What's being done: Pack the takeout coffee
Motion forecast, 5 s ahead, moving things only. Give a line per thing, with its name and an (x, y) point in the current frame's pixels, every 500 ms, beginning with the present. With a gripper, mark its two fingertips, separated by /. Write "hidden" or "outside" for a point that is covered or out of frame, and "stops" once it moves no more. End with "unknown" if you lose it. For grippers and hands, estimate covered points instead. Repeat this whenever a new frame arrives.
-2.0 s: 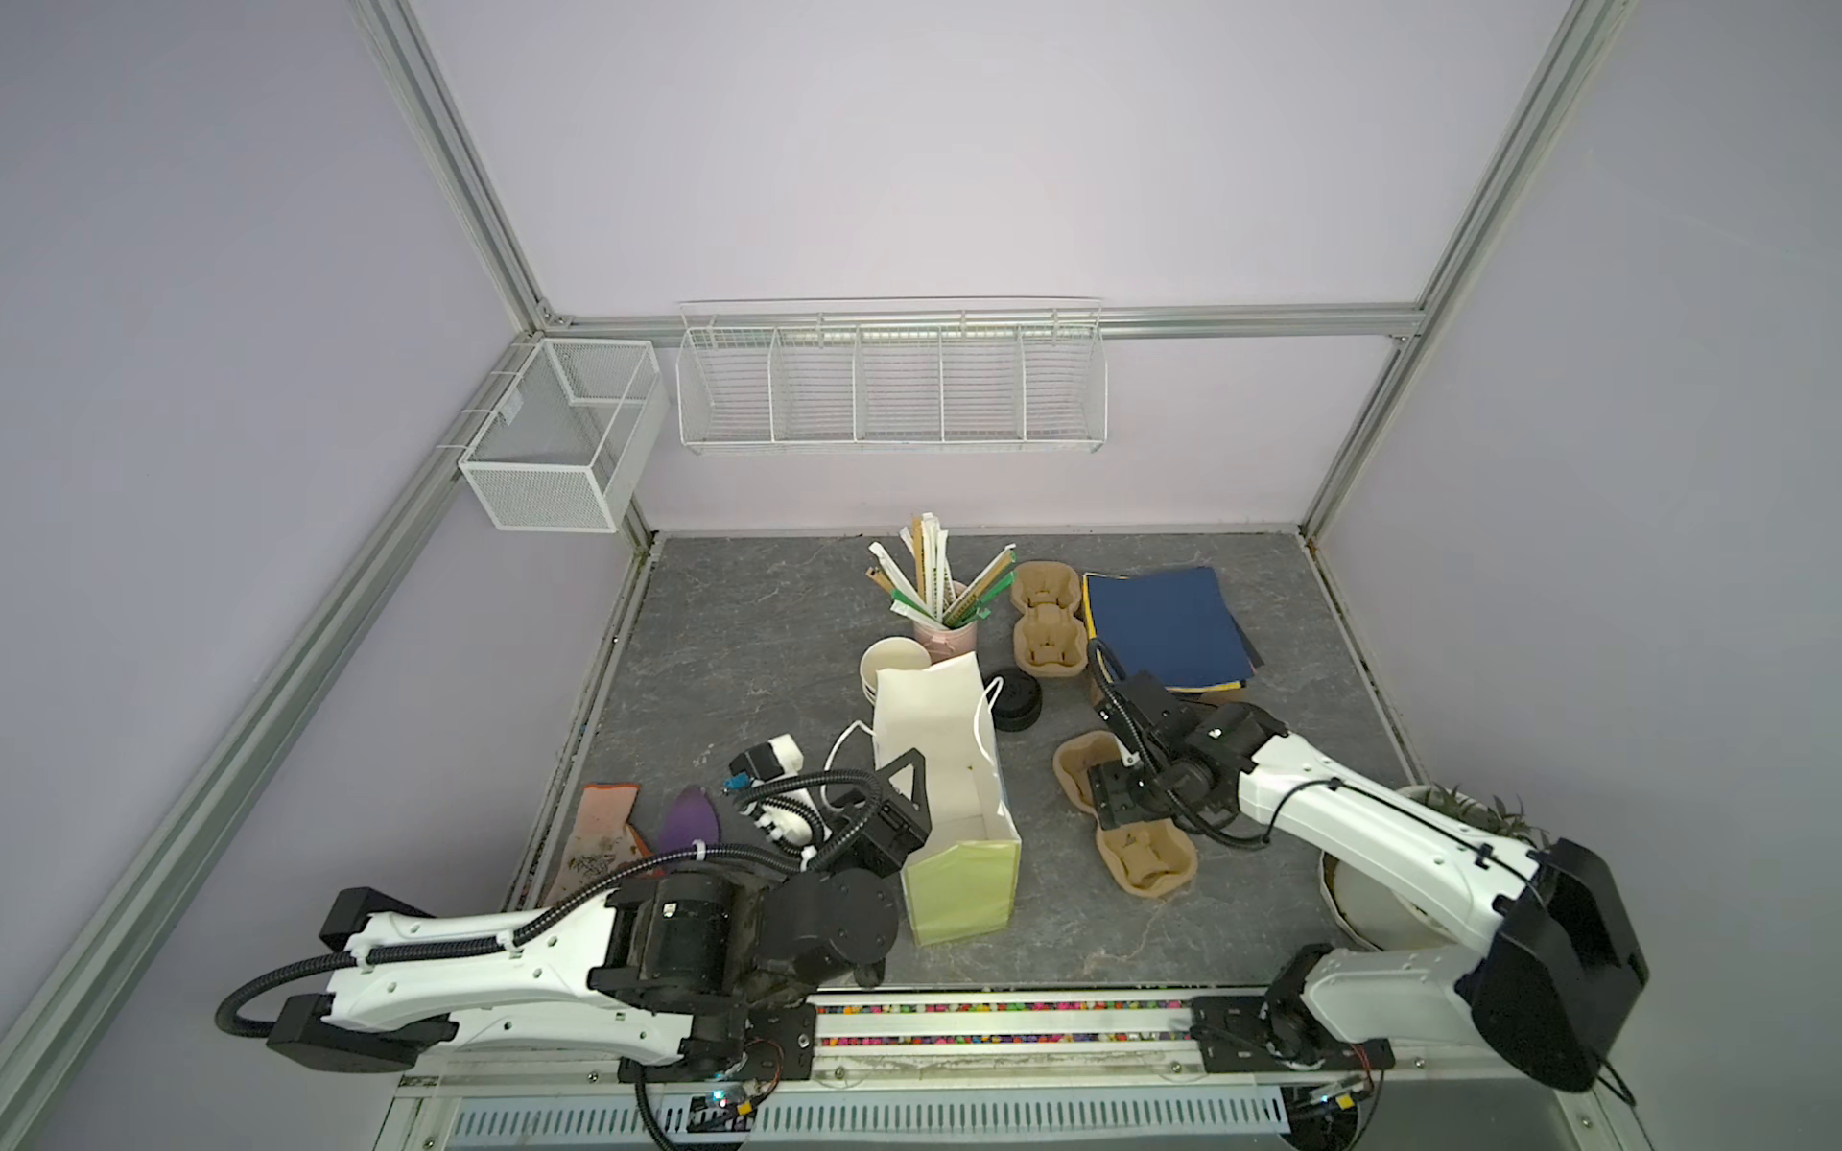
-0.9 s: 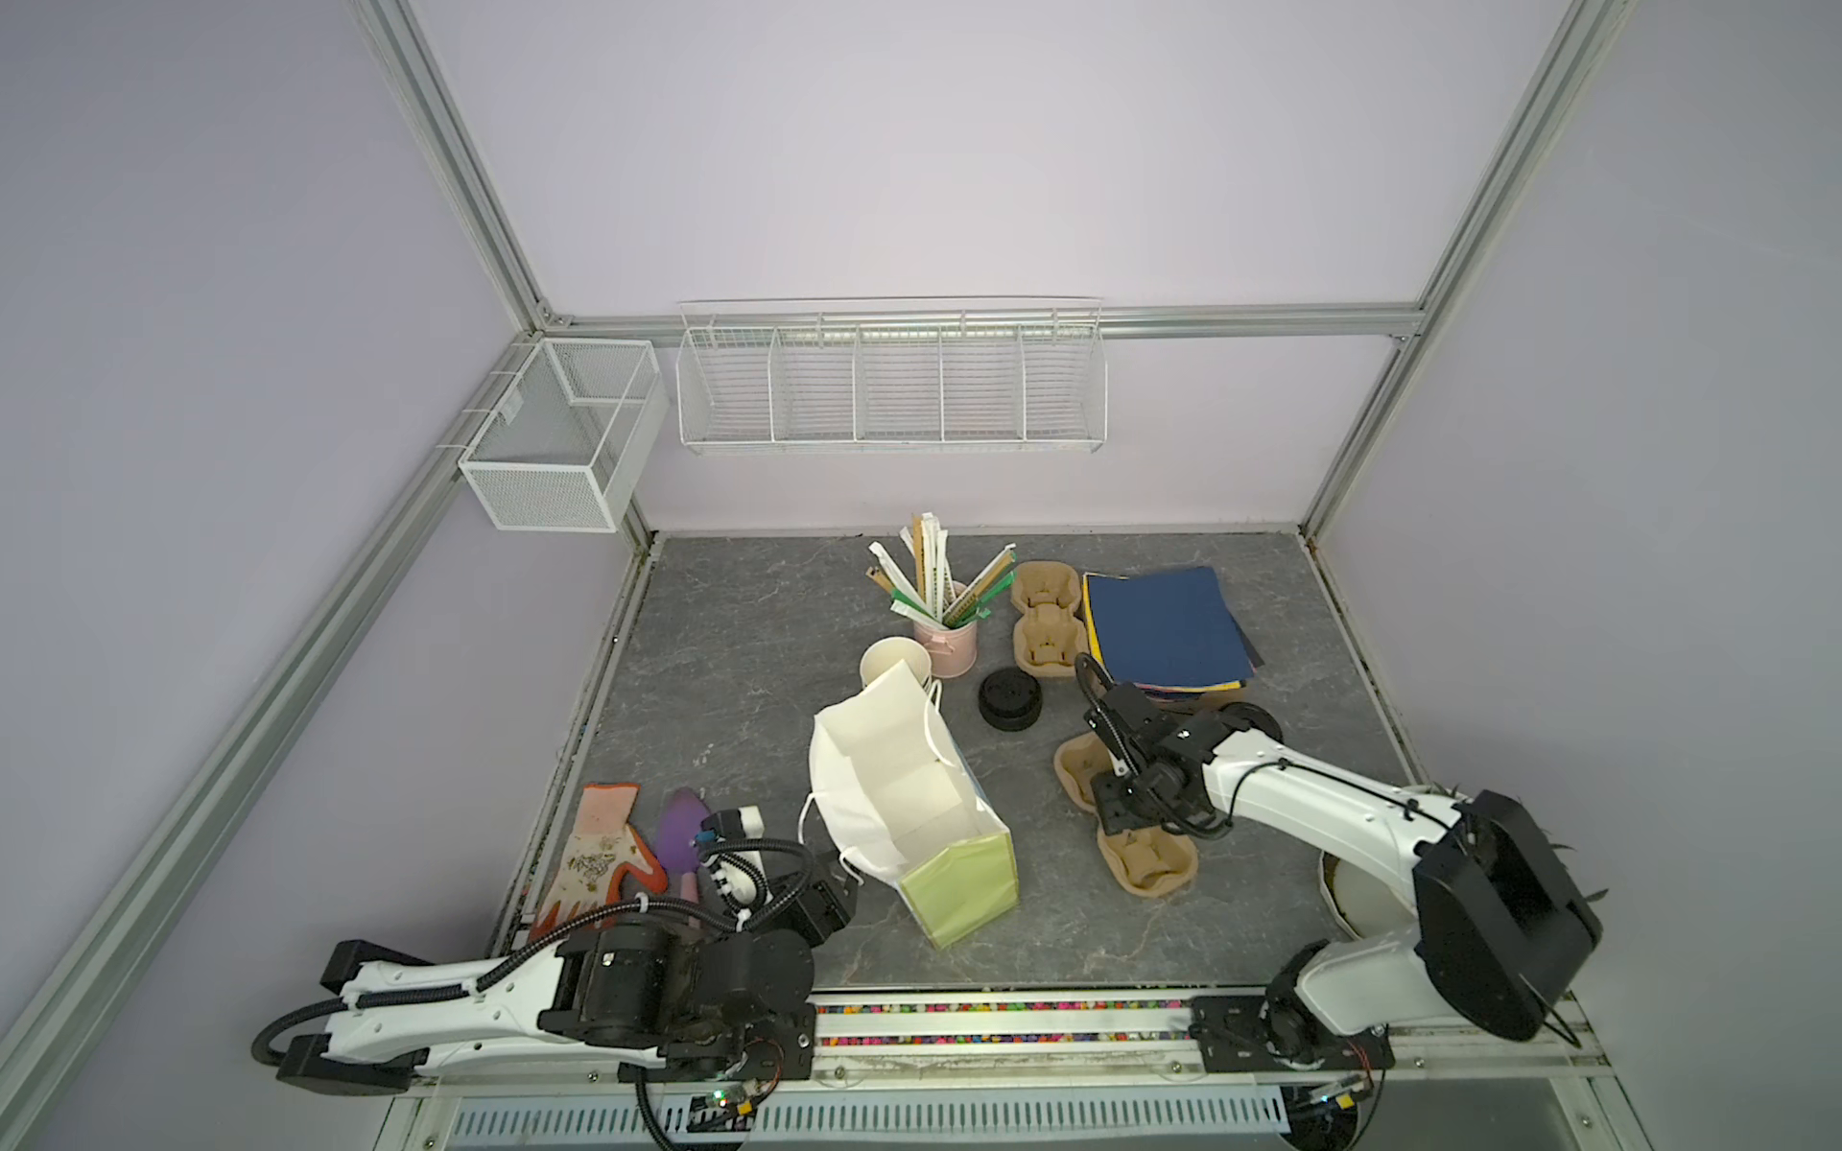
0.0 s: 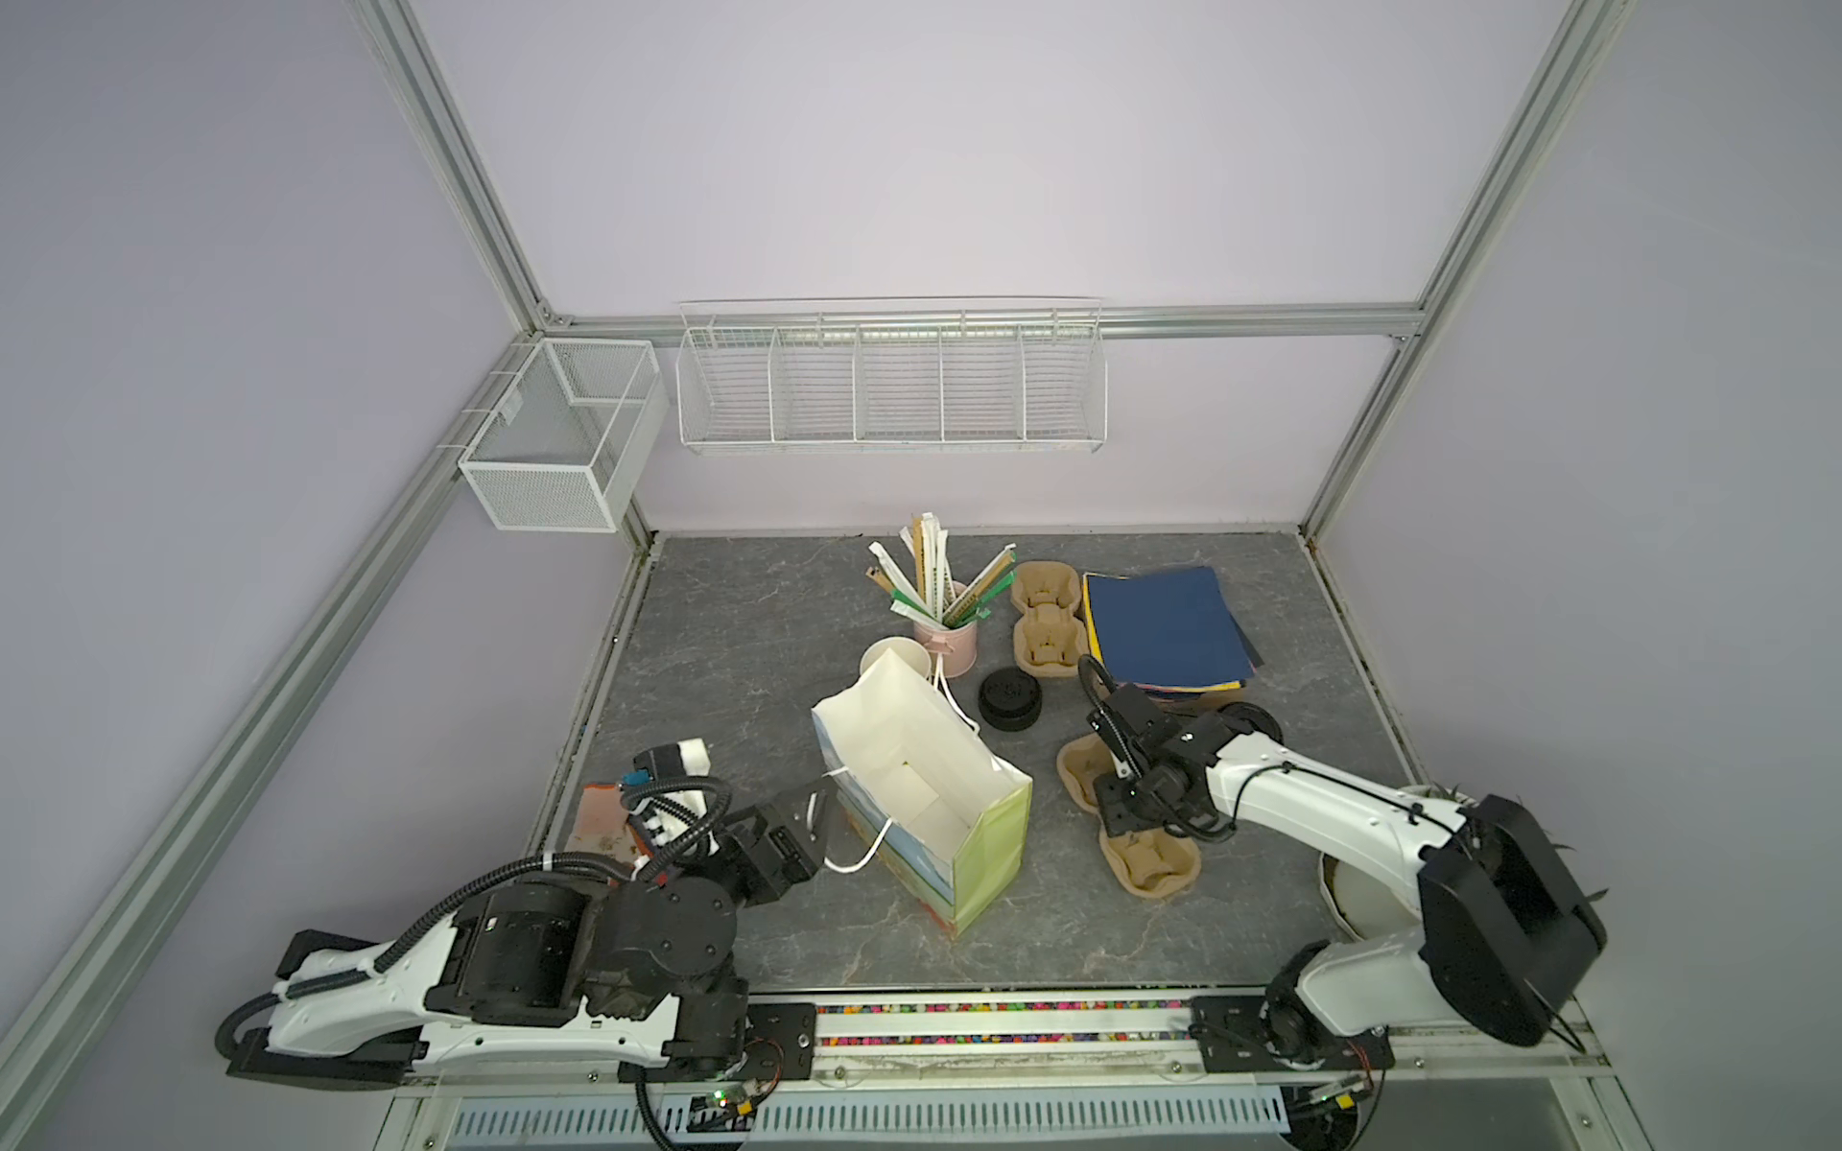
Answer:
printed paper bag: (924, 791) (924, 791) (924, 791) (927, 790) (934, 786) (955, 775) (980, 768) stops
robot's left gripper: (772, 808)/(835, 786) (735, 827)/(784, 787) (770, 858)/(821, 820) (789, 851)/(847, 811) (813, 842)/(872, 808) (840, 838)/(899, 808) (870, 836)/(929, 809) (875, 829)/(933, 802) (818, 825)/(880, 800) (797, 834)/(862, 808) (755, 815)/(825, 789)
robot's right gripper: (1106, 816)/(1144, 808) (1108, 818)/(1146, 810) (1108, 819)/(1145, 811) (1110, 825)/(1148, 818) (1113, 828)/(1148, 821) (1111, 814)/(1145, 807) (1111, 815)/(1138, 808) (1114, 812)/(1136, 807) (1117, 815)/(1141, 810) (1115, 816)/(1140, 811) (1144, 798)/(1164, 795)

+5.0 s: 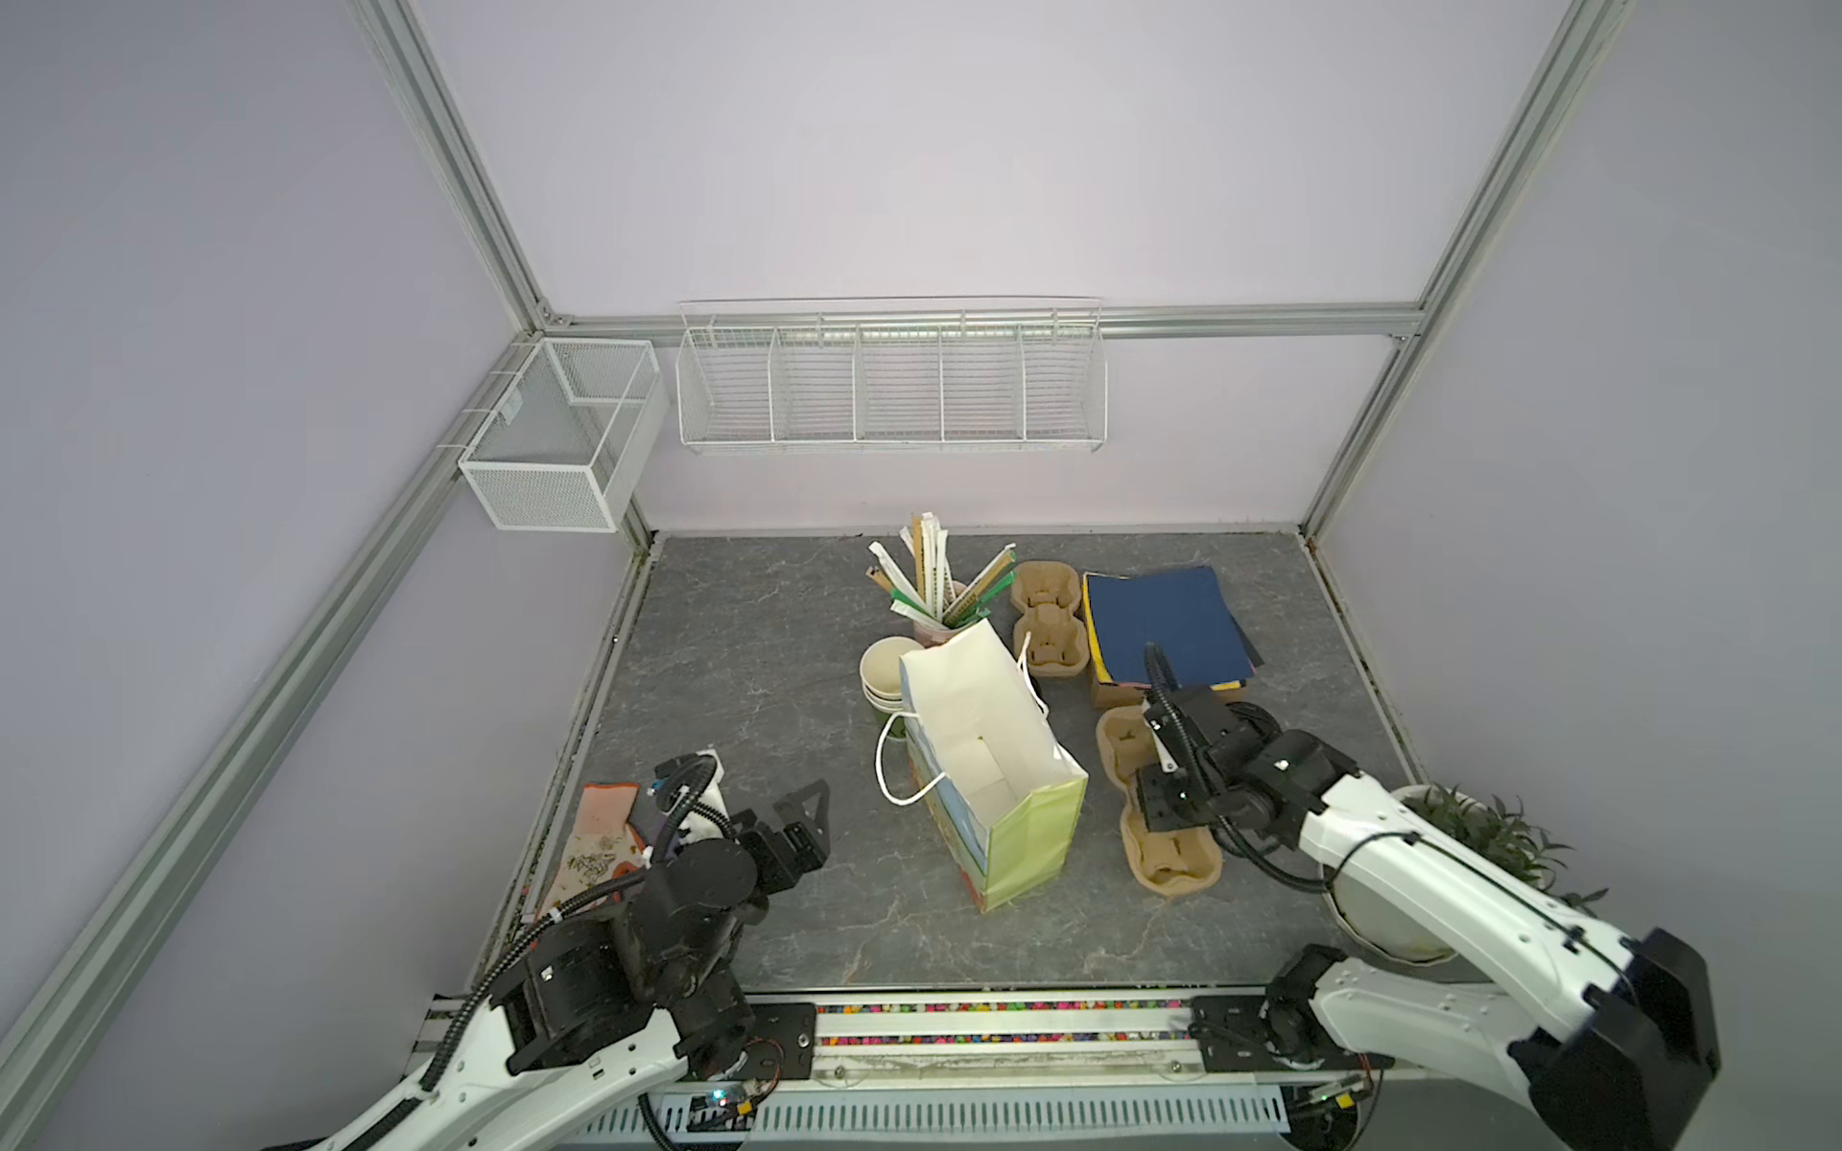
brown pulp cup carrier: (1157, 800) (1157, 722) (1125, 662) (976, 677) (974, 694) (992, 705) (1004, 702) stops
robot's left gripper: (755, 814)/(825, 789) (714, 767)/(798, 749) (684, 760)/(776, 743) stops
robot's right gripper: (1144, 798)/(1164, 795) (1199, 713)/(1222, 709) (1108, 665)/(1127, 654) (966, 687)/(987, 671) (966, 693)/(986, 679) (982, 706)/(1002, 693) (990, 705)/(1011, 695) (996, 708)/(1017, 698) stops

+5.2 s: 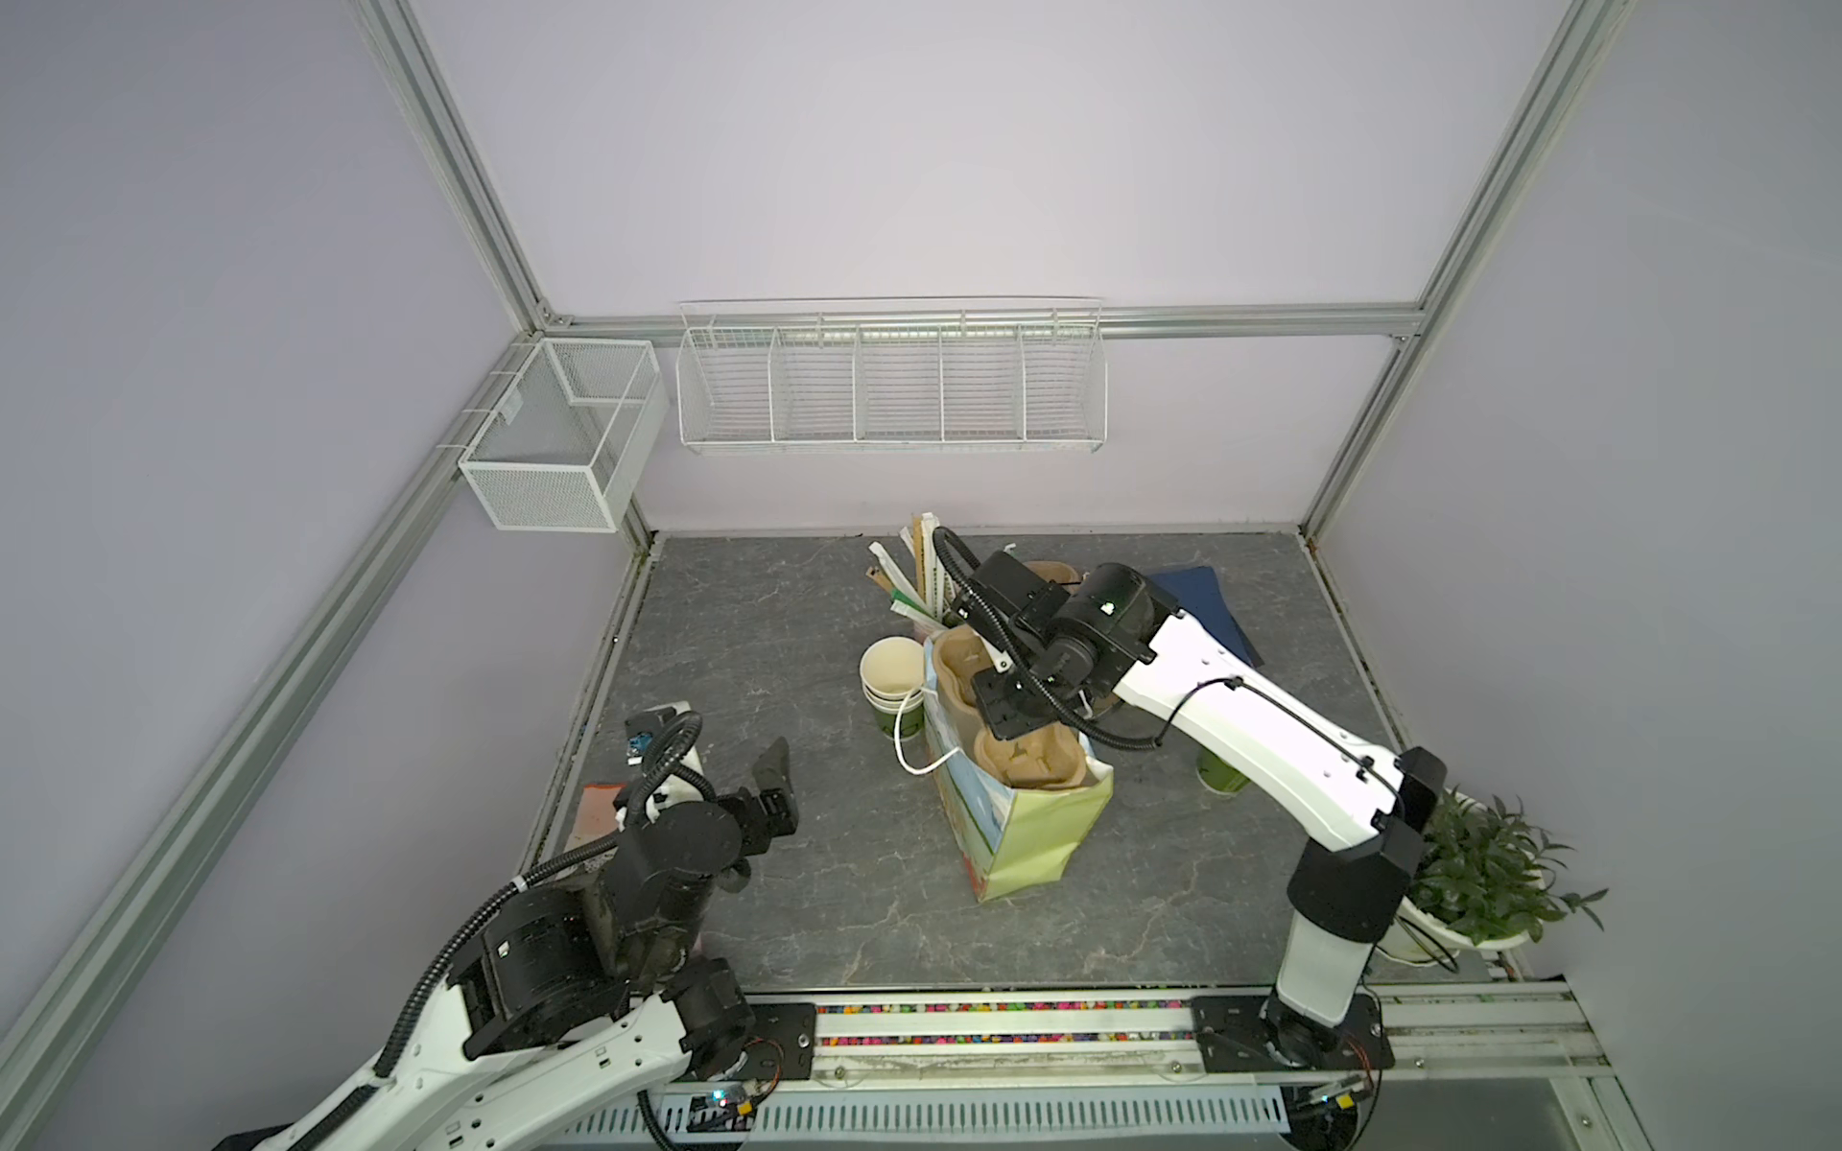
brown pulp cup carrier: (1010, 708) (1012, 707) (1014, 706) (1016, 705) (1016, 704) (1016, 703) (1014, 707) (1011, 715) (1017, 727) (1025, 748) (1032, 770)
robot's right gripper: (998, 717)/(1018, 709) (1002, 724)/(1022, 716) (1017, 708)/(1038, 700) (996, 695)/(1017, 688) (996, 680)/(1016, 675) (1000, 693)/(1021, 688) (998, 712)/(1019, 706) (996, 724)/(1017, 718) (1007, 725)/(1028, 718) (1016, 759)/(1036, 751) (1023, 777)/(1042, 768)

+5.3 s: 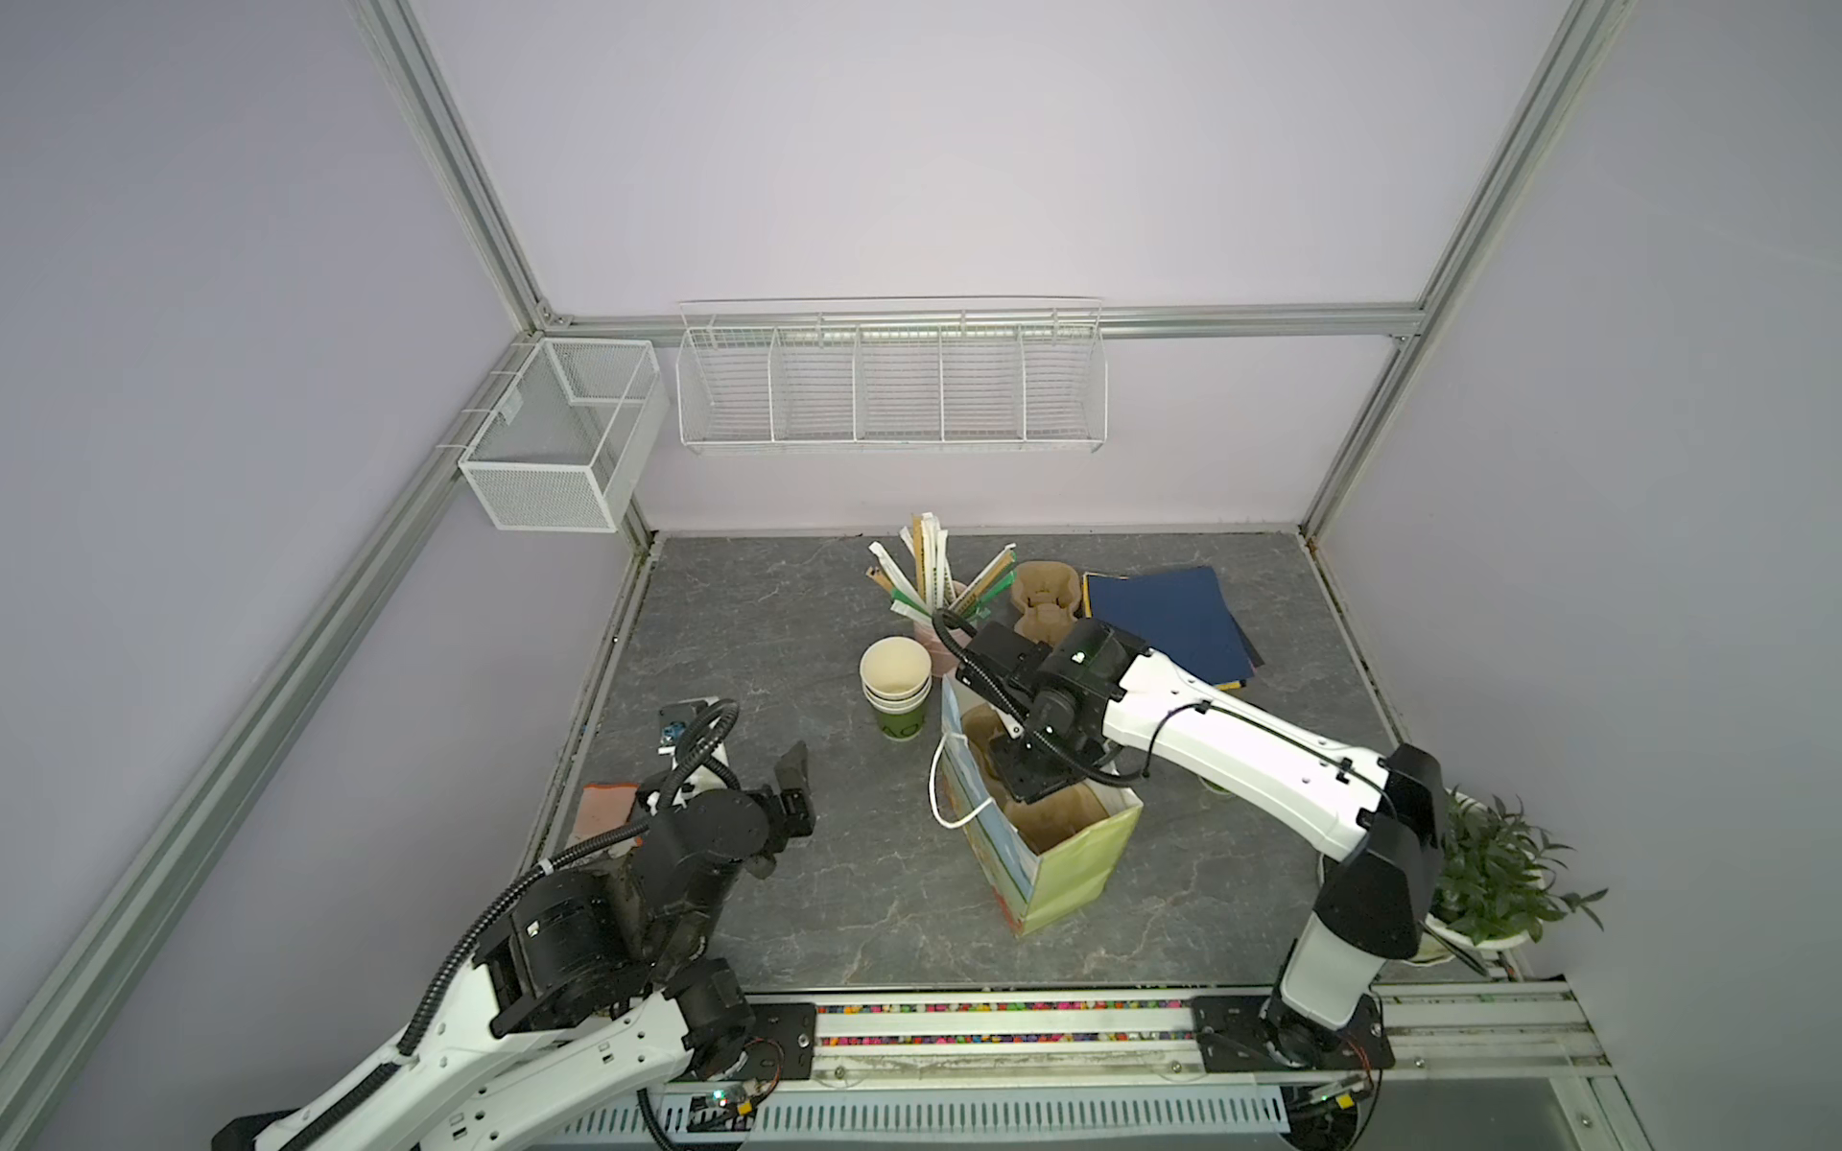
printed paper bag: (1036, 794) (1036, 789) (1022, 783) (986, 775) (965, 774) (956, 786) (946, 798) (946, 796) (952, 788) (960, 779) (974, 770)
brown pulp cup carrier: (1036, 783) (1033, 795) (1030, 803) hidden hidden hidden (958, 823) (960, 821) (963, 814) (967, 803) (976, 793)
robot's left gripper: (710, 759)/(803, 749) (713, 759)/(806, 750) (715, 759)/(809, 751) (718, 759)/(811, 752) (724, 759)/(817, 754) (725, 759)/(818, 754) (728, 759)/(821, 754) (768, 785)/(854, 777) (769, 796)/(852, 782) (732, 784)/(816, 767) (686, 772)/(778, 759)
robot's right gripper: (1023, 789)/(1043, 780) (1022, 810)/(1042, 799) (1011, 816)/(1047, 798) (986, 784)/(1038, 758) (992, 757)/(1057, 723) (970, 774)/(1036, 730) (942, 779)/(1006, 730) (1000, 760)/(1060, 703) (1011, 746)/(1052, 707) (1000, 732)/(1017, 715) (1052, 720)/(1055, 718)

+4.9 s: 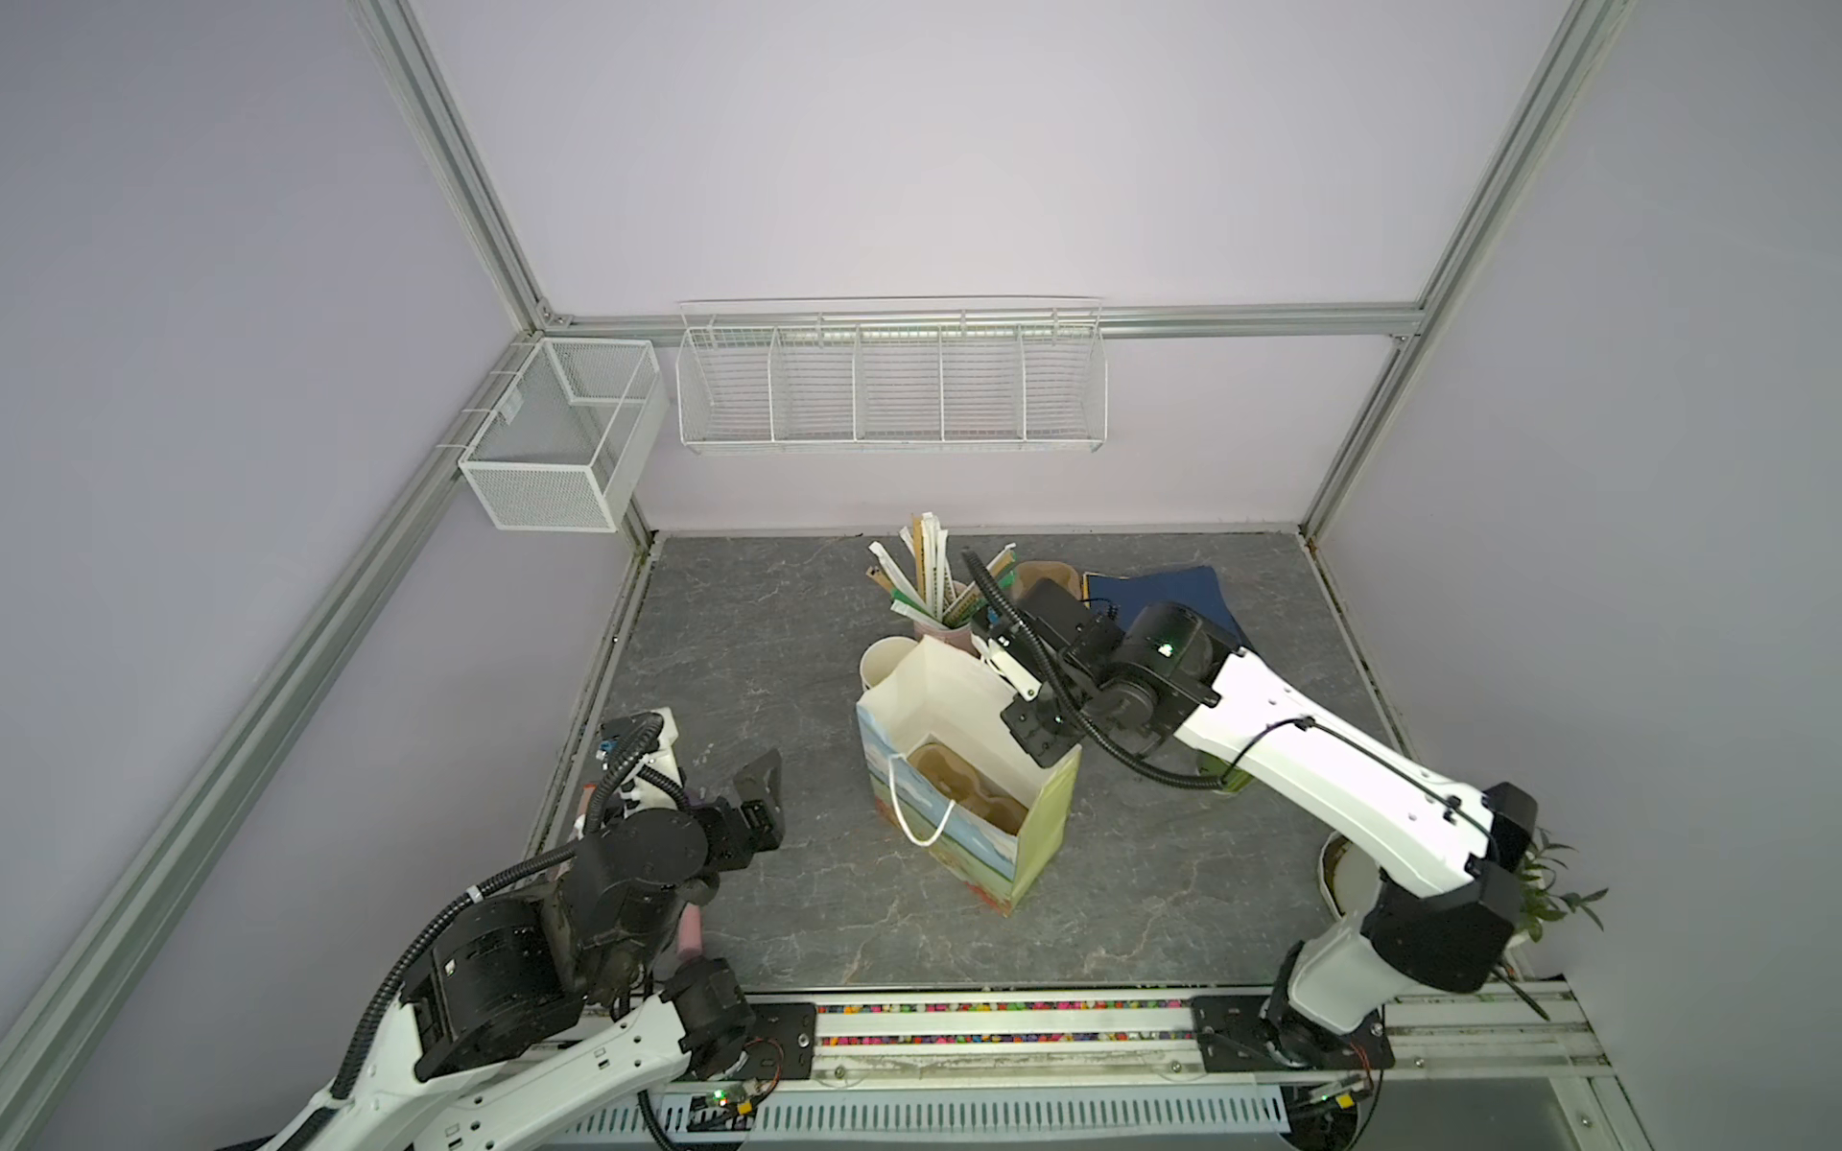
printed paper bag: (967, 771) (1002, 767) (1038, 763) stops
brown pulp cup carrier: (970, 794) (999, 789) (1027, 784) stops
green coffee cup with black lid: (1238, 751) (1238, 751) (1238, 751) (1238, 751) (1238, 751) (1238, 751) (1236, 753) (1233, 754) (1239, 742) (1278, 691) (1286, 614)
robot's right gripper: (1028, 718)/(1031, 716) (1113, 721)/(1115, 720) (1095, 703)/(1145, 684) (1202, 681)/(1288, 685) (1221, 711)/(1300, 734) (1210, 720)/(1286, 746) (1212, 727)/(1277, 749) (1217, 731)/(1271, 749) (1222, 724)/(1275, 742) (1286, 689)/(1345, 704) (1311, 625)/(1359, 627)

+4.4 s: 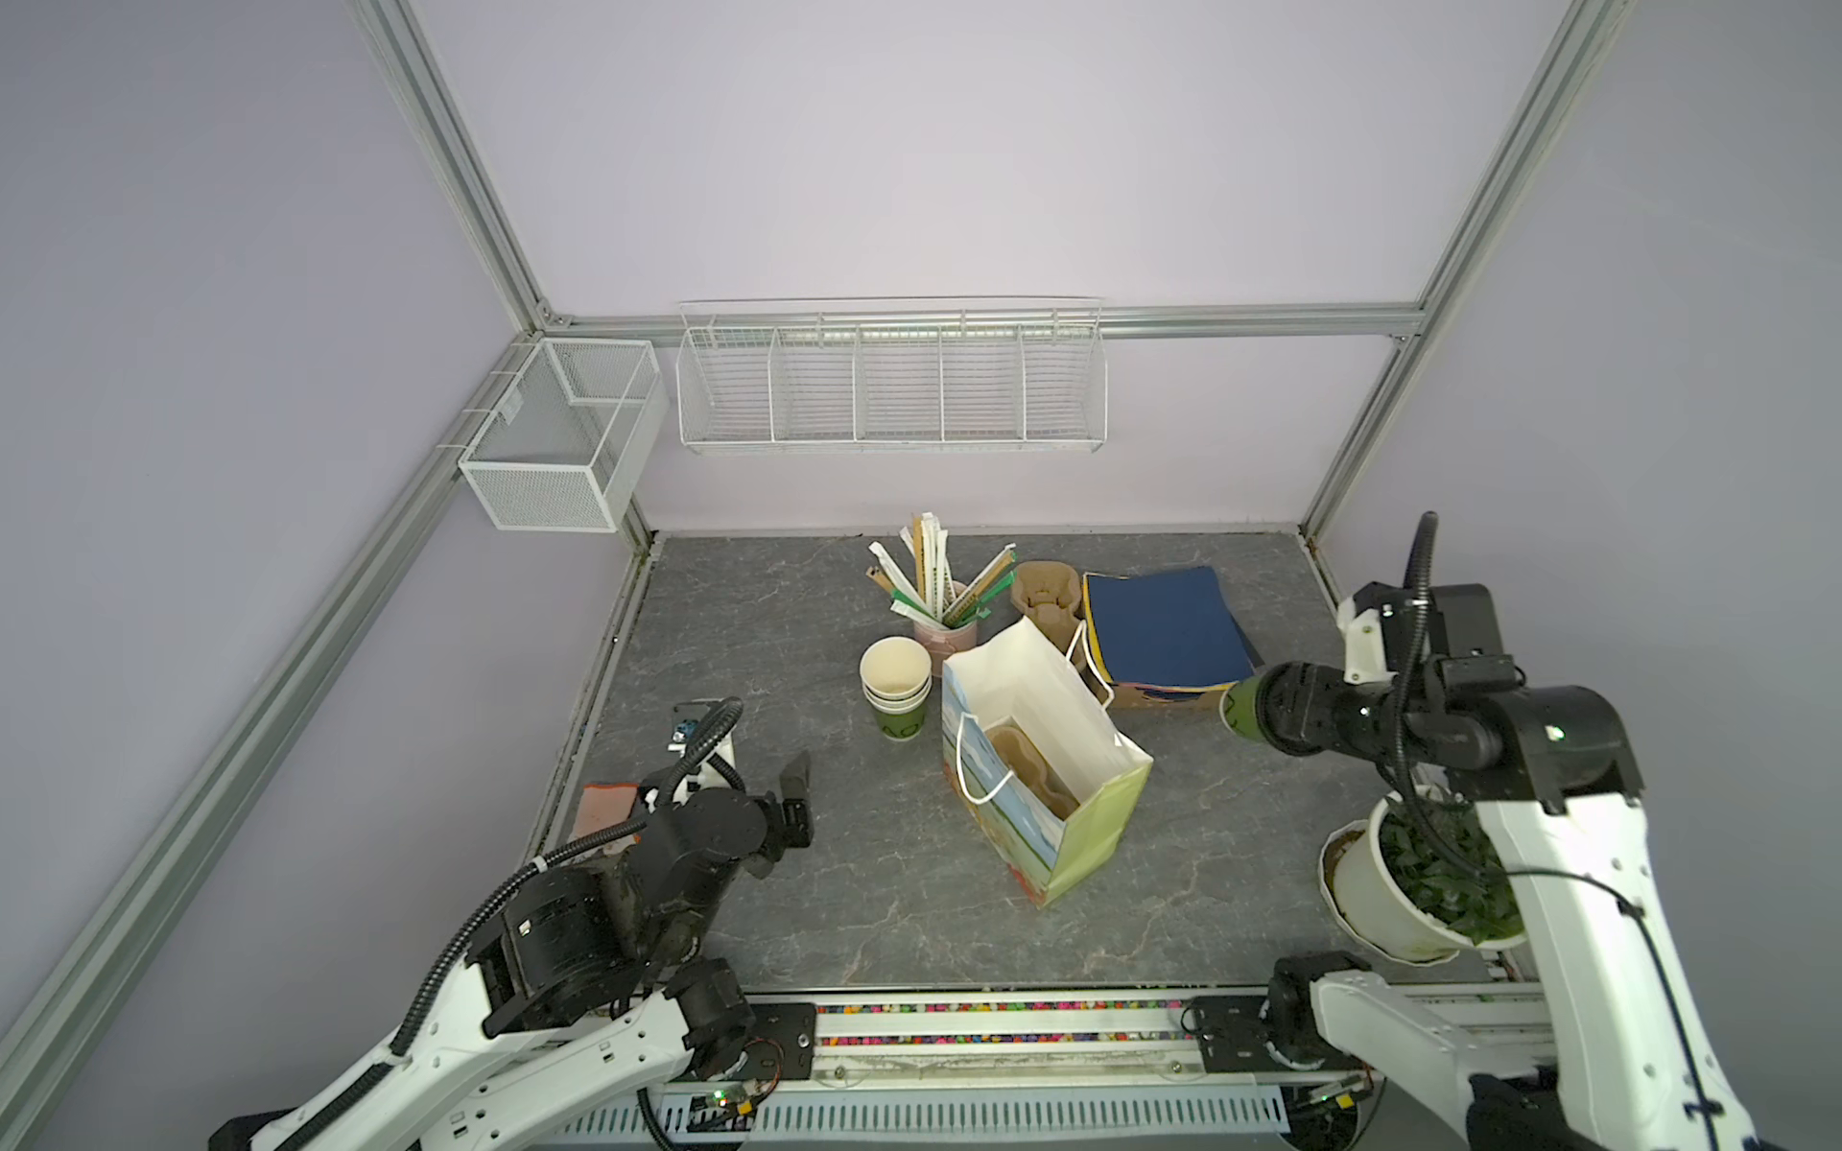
green coffee cup with black lid: (1272, 708) (1302, 621) (1183, 602) (1099, 645) (1055, 704) (1048, 753) (1051, 778) stops
robot's right gripper: (1271, 702)/(1329, 718) (1322, 635)/(1374, 642) (1219, 604)/(1260, 597) (1096, 660)/(1147, 632) (1042, 722)/(1090, 687) (1026, 769)/(1068, 733) (1032, 779)/(1074, 748) (1043, 793)/(1086, 766) (1039, 803)/(1082, 778) stops

